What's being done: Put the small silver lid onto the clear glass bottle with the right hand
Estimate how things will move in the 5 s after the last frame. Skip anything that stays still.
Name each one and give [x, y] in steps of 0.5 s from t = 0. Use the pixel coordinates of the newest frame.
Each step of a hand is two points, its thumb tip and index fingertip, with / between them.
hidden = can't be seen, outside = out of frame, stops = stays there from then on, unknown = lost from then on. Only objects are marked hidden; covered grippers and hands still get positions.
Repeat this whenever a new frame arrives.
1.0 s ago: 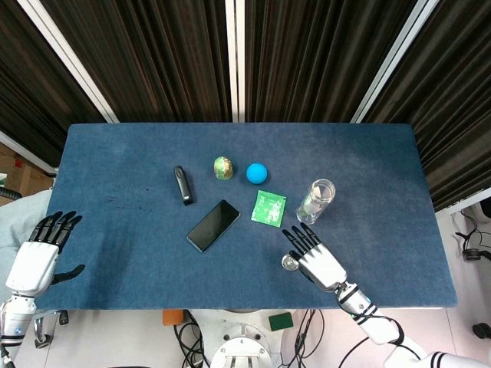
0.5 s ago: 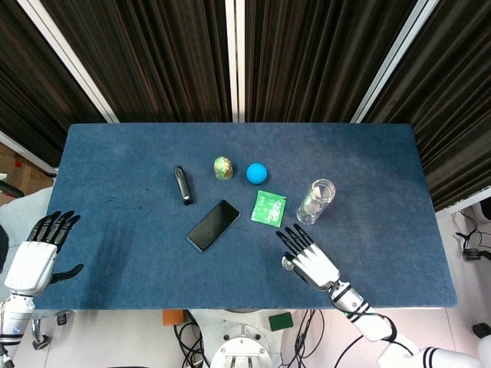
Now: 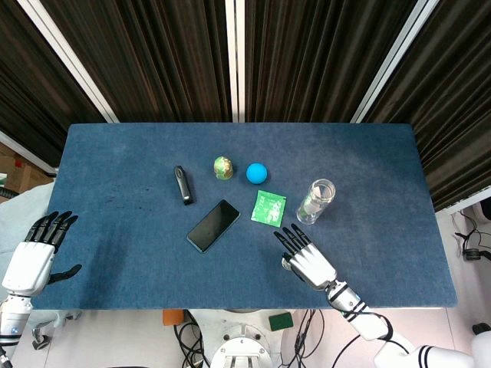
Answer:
small silver lid: [290, 262] [290, 262] [289, 258] [292, 224] [309, 189] [324, 181] [327, 185] [326, 187] [325, 189] stops
right robot hand: [283, 255]/[274, 232] [282, 253]/[273, 231] [282, 250]/[272, 226] [288, 219]/[278, 189] [306, 177]/[300, 146] [320, 164]/[317, 137] [322, 168]/[320, 143] [323, 170]/[321, 145] [321, 170]/[320, 147] [320, 172]/[318, 151] [325, 195]/[311, 150]

